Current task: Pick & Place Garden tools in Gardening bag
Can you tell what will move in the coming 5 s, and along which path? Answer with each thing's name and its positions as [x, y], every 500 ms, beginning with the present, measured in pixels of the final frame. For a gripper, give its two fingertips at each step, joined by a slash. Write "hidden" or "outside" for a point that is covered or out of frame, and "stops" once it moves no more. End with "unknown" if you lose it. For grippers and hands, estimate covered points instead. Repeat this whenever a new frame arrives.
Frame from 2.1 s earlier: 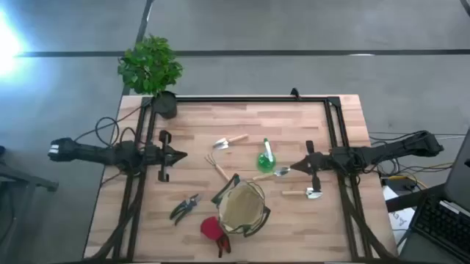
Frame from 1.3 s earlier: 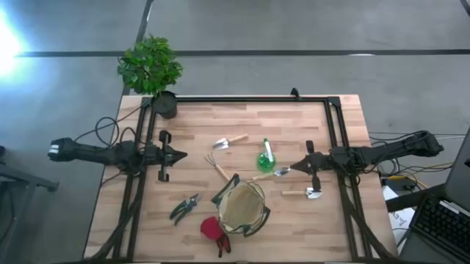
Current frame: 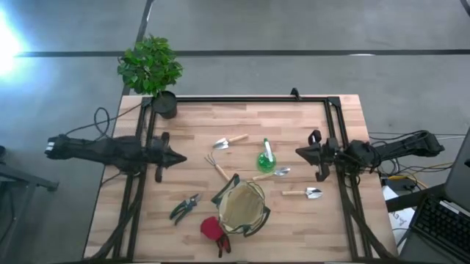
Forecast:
pruning shears: [184, 208] [184, 208] [184, 208] [184, 208] [184, 208] [182, 207] [184, 200] [211, 180] [232, 192] [236, 196] [239, 194]
robot's left gripper: [190, 162]/[190, 162] [197, 188]/[197, 189] [171, 201]/[174, 205] [177, 201]/[181, 205] [178, 203]/[181, 207] [177, 204]/[179, 206] [176, 199]/[177, 201] [209, 178]/[210, 181] [228, 190]/[229, 193] [232, 191]/[233, 194] [233, 192]/[234, 194]

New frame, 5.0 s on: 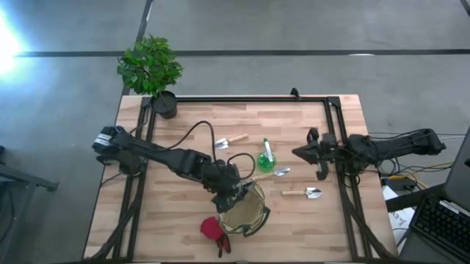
pruning shears: [239, 194] [240, 193] [236, 189] [222, 174] [216, 170] [212, 166] [214, 169] [221, 177] stops
beige gardening bag: [242, 206] [242, 206] [242, 206] [242, 206] [242, 206] [242, 204] [244, 200] [245, 196] stops
robot's left gripper: [233, 192]/[234, 194] [231, 191]/[232, 194] [233, 190]/[233, 192] [215, 167]/[215, 170] [208, 164]/[208, 167] [208, 164]/[208, 167] [208, 164]/[208, 167] [221, 180]/[221, 182] [217, 175]/[217, 178] stops
robot's right gripper: [291, 151]/[291, 151] [274, 173]/[274, 173] [264, 185]/[264, 185] [251, 188]/[253, 180] [247, 190]/[250, 180] [248, 185]/[251, 177] [255, 177]/[256, 175] [258, 172]/[258, 172] [257, 172]/[258, 171] [255, 174]/[258, 168] [276, 165]/[279, 159]

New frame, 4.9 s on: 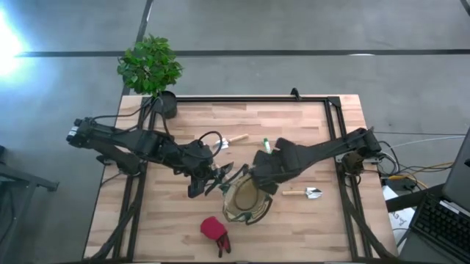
pruning shears: [218, 177] [231, 183] [242, 188] [246, 190] [246, 192] [248, 195] [247, 197] stops
robot's left gripper: [214, 174]/[214, 177] [227, 181]/[227, 184] [242, 184]/[242, 186] [239, 187]/[240, 189] [238, 192]/[239, 195] [235, 195]/[236, 198] [237, 194]/[239, 200] [238, 203]/[239, 212] [217, 165]/[221, 175] [196, 165]/[200, 173] [211, 178]/[215, 185]
robot's right gripper: [269, 167]/[273, 161] [288, 157]/[291, 153] [302, 147]/[305, 144] [303, 148]/[306, 146] [303, 148]/[305, 146] [302, 148]/[304, 146] [302, 148]/[304, 146] [301, 148]/[303, 146] [299, 152]/[300, 150] [280, 191]/[280, 188] [278, 210]/[278, 209]

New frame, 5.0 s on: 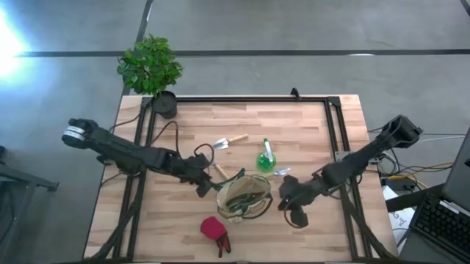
robot's left gripper: [211, 178]/[215, 185] [221, 176]/[224, 183] [240, 181]/[241, 186] [239, 176]/[240, 181] [219, 165]/[220, 170] [204, 184]/[205, 189] [202, 214]/[200, 221] [206, 222]/[201, 235] [210, 210]/[206, 224] [202, 187]/[205, 200] [198, 184]/[202, 197]
robot's right gripper: [278, 210]/[278, 209] [265, 213]/[265, 213] [264, 206]/[264, 206] [276, 198]/[276, 198] [277, 193]/[277, 193] [274, 192]/[274, 191] [275, 182]/[275, 182] [282, 172]/[282, 172] [279, 155]/[279, 155] [276, 146]/[277, 145] [268, 148]/[275, 143]

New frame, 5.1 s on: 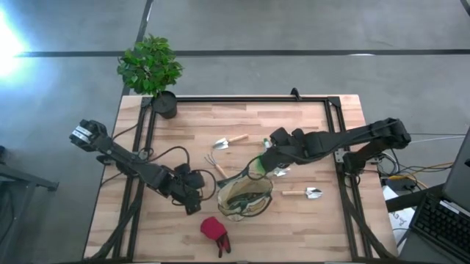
green spray bottle: [267, 158] [267, 159] [270, 157] [269, 149] [262, 158] [256, 167] [253, 167] [249, 168] [246, 167] [242, 165] [240, 174]
robot's left gripper: [198, 184]/[201, 196] [197, 184]/[200, 196] [196, 183]/[200, 196] [197, 184]/[200, 197] [213, 169]/[214, 185] [222, 150]/[224, 166] [239, 151]/[241, 168] [244, 152]/[246, 166] [247, 154]/[247, 160] [245, 155]/[245, 159] [238, 161]/[238, 164]
robot's right gripper: [267, 149]/[275, 143] [264, 151]/[272, 145] [268, 149]/[269, 148] [273, 145]/[274, 143] [270, 156]/[269, 154] [258, 162]/[258, 161] [252, 163]/[251, 161] [251, 163]/[251, 161] [251, 162]/[250, 160] [256, 167]/[254, 158] [275, 157]/[274, 147]

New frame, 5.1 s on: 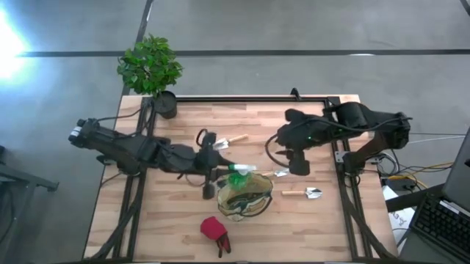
pruning shears: [246, 198] [246, 198] [247, 199] [247, 199] [245, 202] [243, 205] stops
beige gardening bag: [245, 195] [245, 195] [246, 197] [246, 197] [242, 198] [241, 201] [240, 204] stops
green spray bottle: [239, 177] [243, 185] [232, 194] [232, 199] [229, 200] [228, 205] [226, 210] [225, 210] [225, 210] [226, 210] [229, 213]
robot's left gripper: [237, 166]/[237, 170] [236, 173]/[237, 177] [225, 180]/[226, 183] [223, 186]/[224, 188] [223, 192]/[224, 195] [222, 201]/[222, 204] [221, 202]/[222, 212] [201, 187]/[204, 199] [201, 201]/[205, 210] [204, 217]/[204, 228] [216, 231]/[215, 236]
robot's right gripper: [277, 153]/[276, 144] [286, 139]/[288, 130] [293, 136]/[296, 127] [290, 135]/[292, 126] [289, 128]/[292, 119] [289, 124]/[292, 116] [289, 124]/[292, 116] [289, 126]/[291, 119] [283, 164]/[283, 161] [276, 160]/[276, 157] [273, 146]/[273, 144]

